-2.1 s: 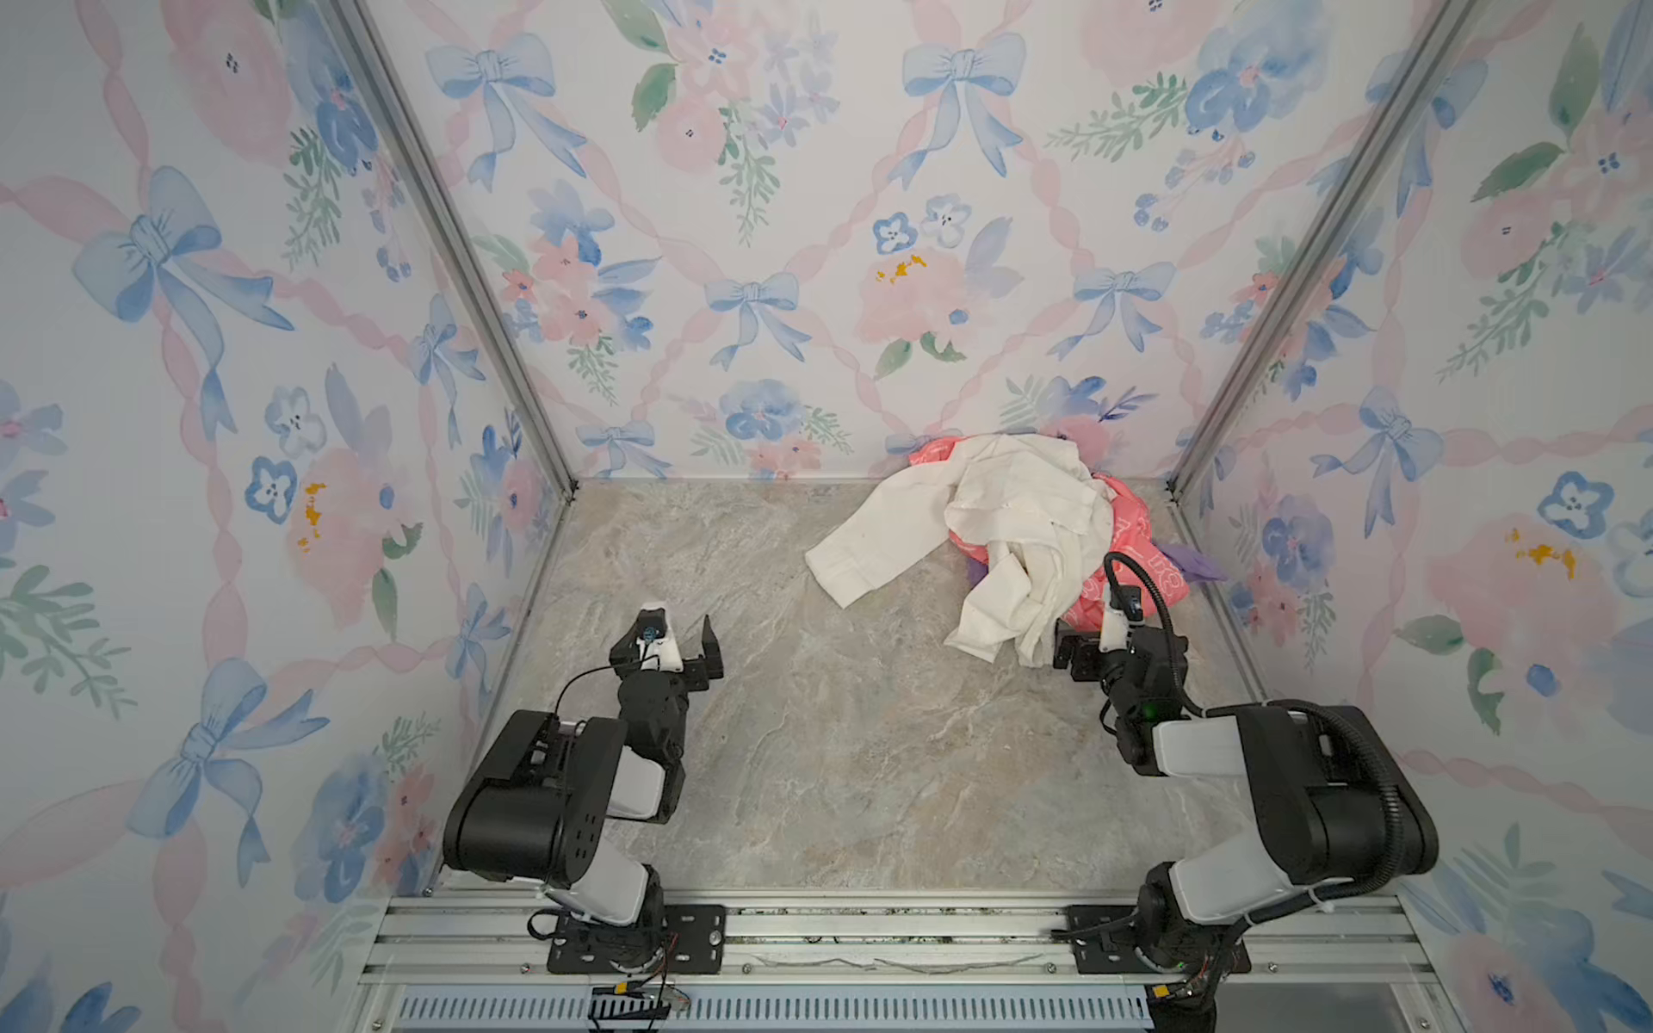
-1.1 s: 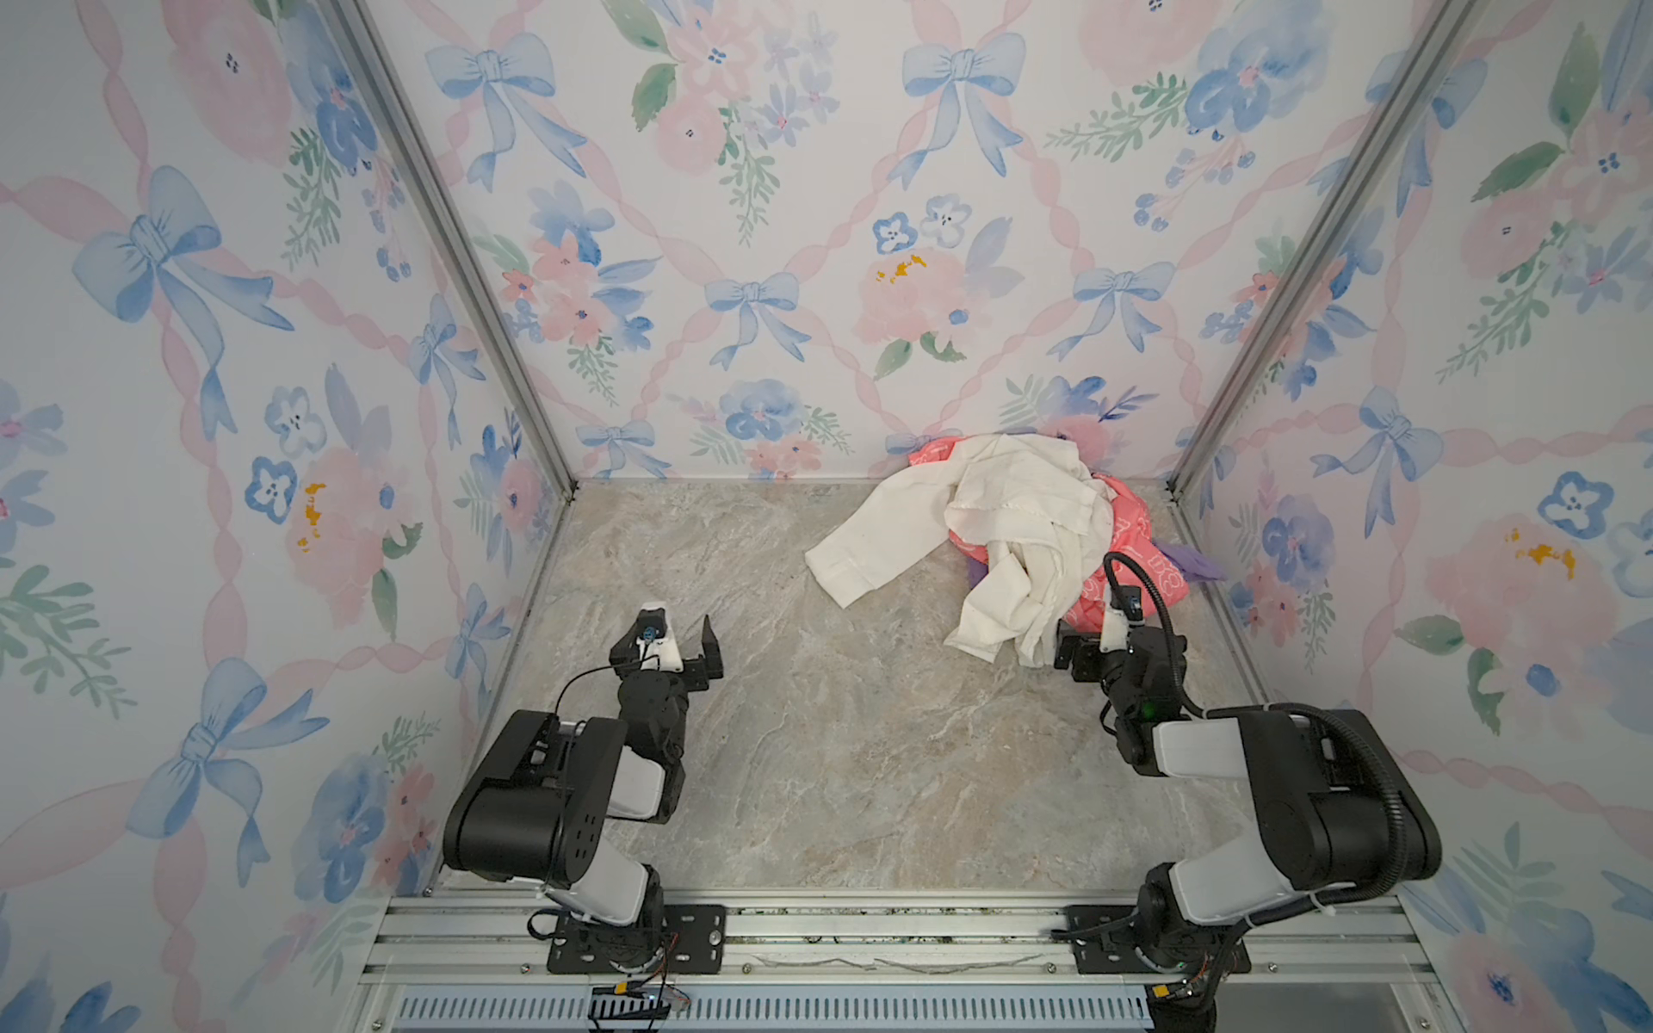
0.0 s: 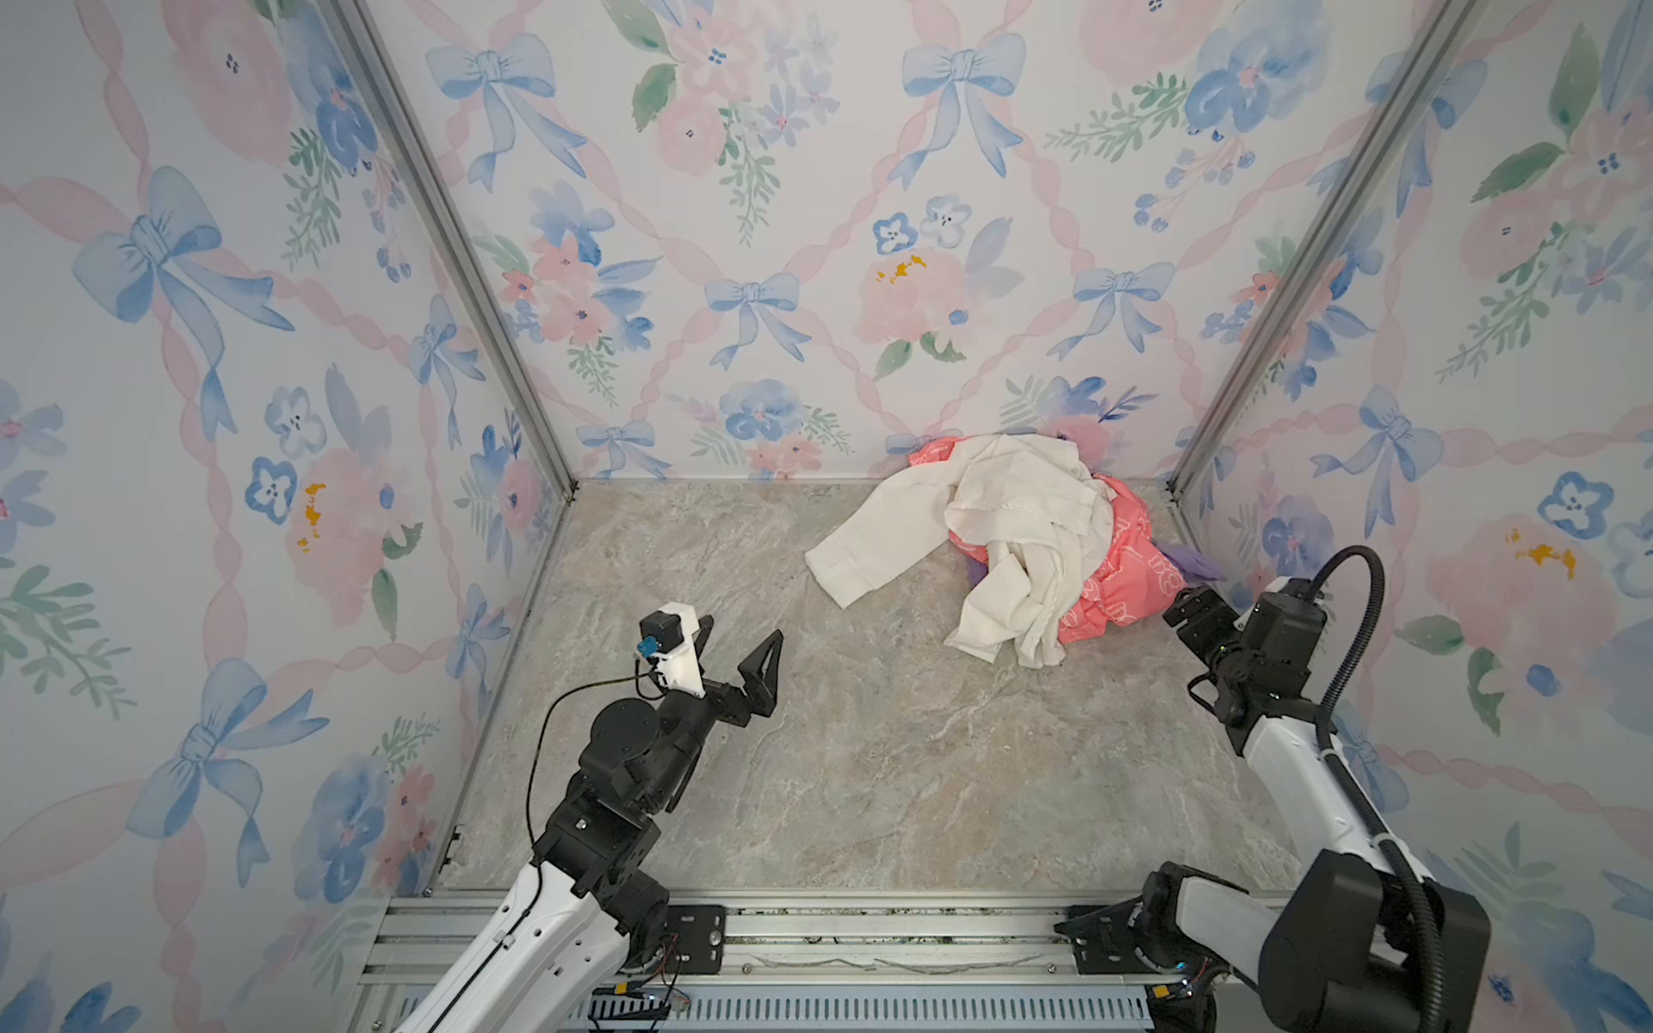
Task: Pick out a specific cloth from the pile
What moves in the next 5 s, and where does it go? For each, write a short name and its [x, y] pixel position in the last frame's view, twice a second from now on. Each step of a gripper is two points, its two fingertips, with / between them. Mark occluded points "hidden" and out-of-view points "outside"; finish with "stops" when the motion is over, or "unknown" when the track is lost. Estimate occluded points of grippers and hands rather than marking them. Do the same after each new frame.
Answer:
purple cloth: [1098, 560] [1098, 560] hidden [1060, 585] [1065, 586] [1068, 586] [1072, 586] [1077, 583] [1092, 563] [1116, 540] [1144, 527]
white cloth: [987, 532] [987, 532] [954, 529] [905, 522] [899, 519] [899, 519] [899, 519] [899, 519] [899, 519] [901, 520] [912, 524]
pink patterned cloth: [1069, 545] [1064, 545] [1035, 536] [1004, 536] [1000, 545] [1000, 545] [1000, 545] [1000, 545] [1001, 545] [999, 550] [1010, 560]
right gripper: [1165, 612]/[1196, 584] [1131, 568]/[1162, 547] [1048, 550]/[1075, 527] [1003, 534]/[1021, 507] [1058, 563]/[1073, 547] [1114, 575]/[1133, 604] [1137, 572]/[1151, 606] [1144, 563]/[1151, 580] [1155, 504]/[1162, 514] [1169, 469]/[1177, 474] [1191, 437]/[1201, 431]

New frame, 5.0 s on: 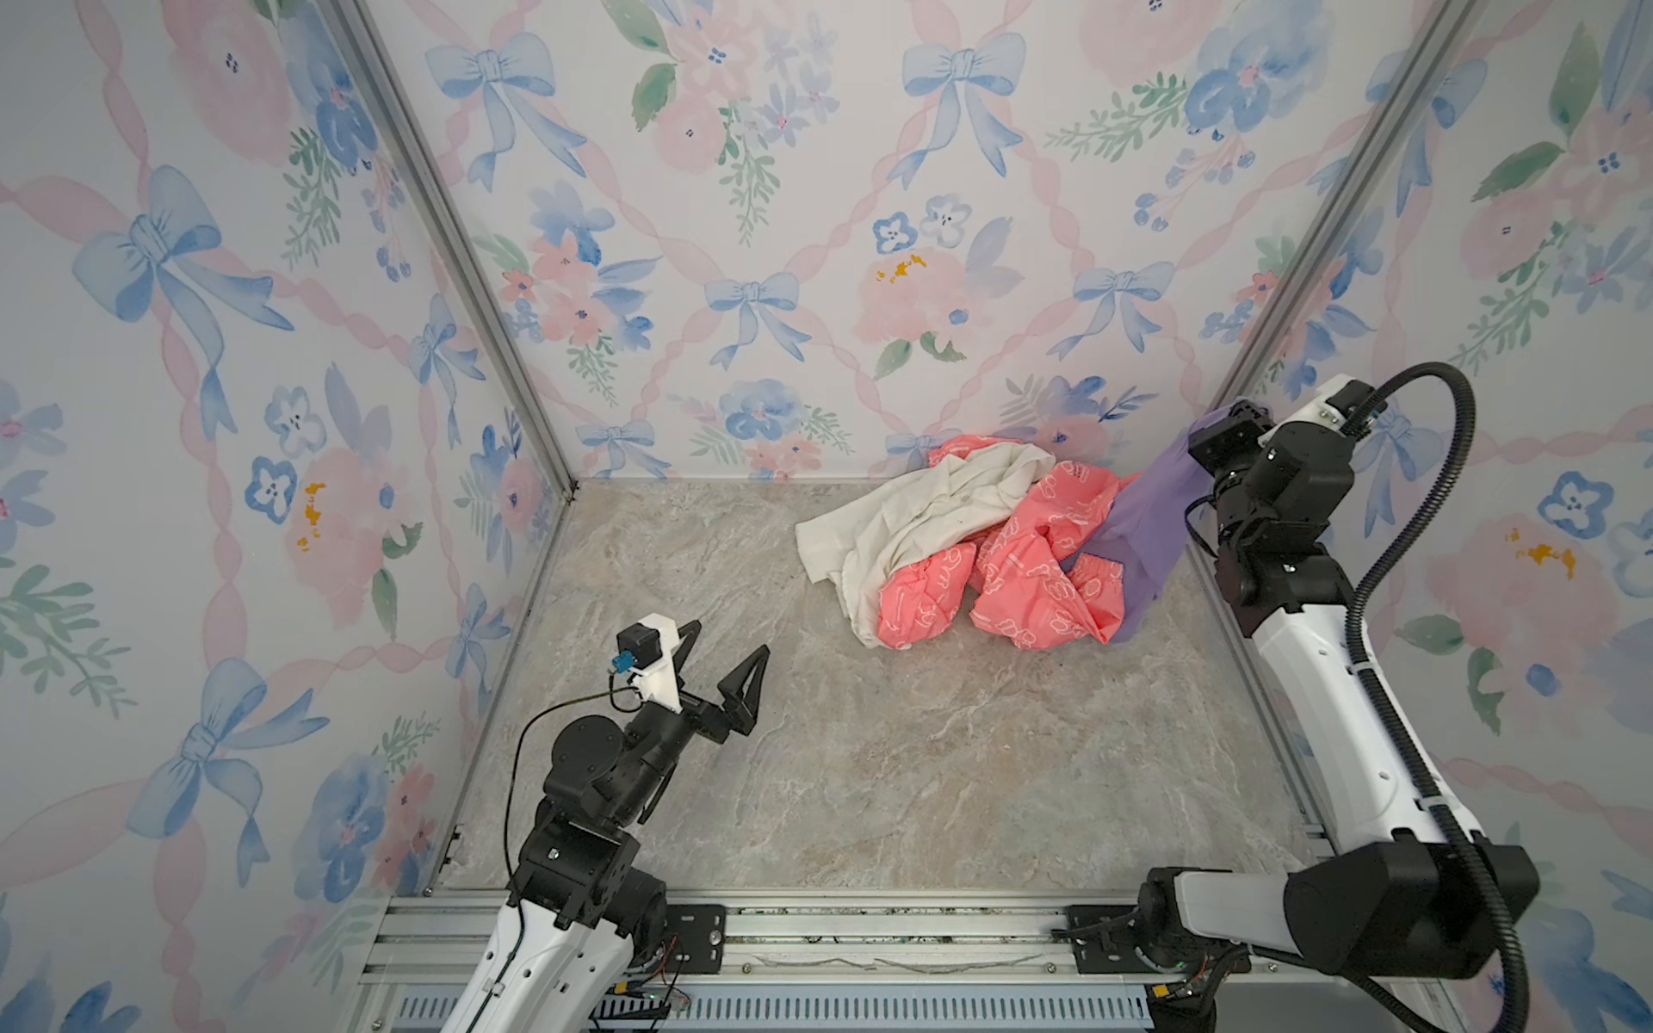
purple cloth: [1144, 527] [1209, 516] [997, 511] [854, 560] [808, 625] [783, 585] [734, 551] [713, 580] [716, 601] [718, 615] [718, 615]
left gripper: [700, 620]/[767, 646] [700, 620]/[767, 646] [697, 620]/[765, 646] [720, 602]/[774, 618] [752, 569]/[784, 571] [713, 485]/[726, 485] [667, 396]/[680, 395] [674, 464]/[697, 461] [652, 582]/[715, 579] [649, 628]/[710, 623] [610, 636]/[676, 622]
right gripper: [1191, 436]/[1201, 431] [1235, 287]/[1248, 284] [1030, 256]/[1043, 253] [853, 366]/[865, 362] [765, 495]/[778, 488] [823, 511]/[868, 487] [902, 512]/[957, 500] [937, 522]/[996, 511] [993, 549]/[1050, 538] [1035, 579]/[1092, 571] [1071, 612]/[1127, 604]

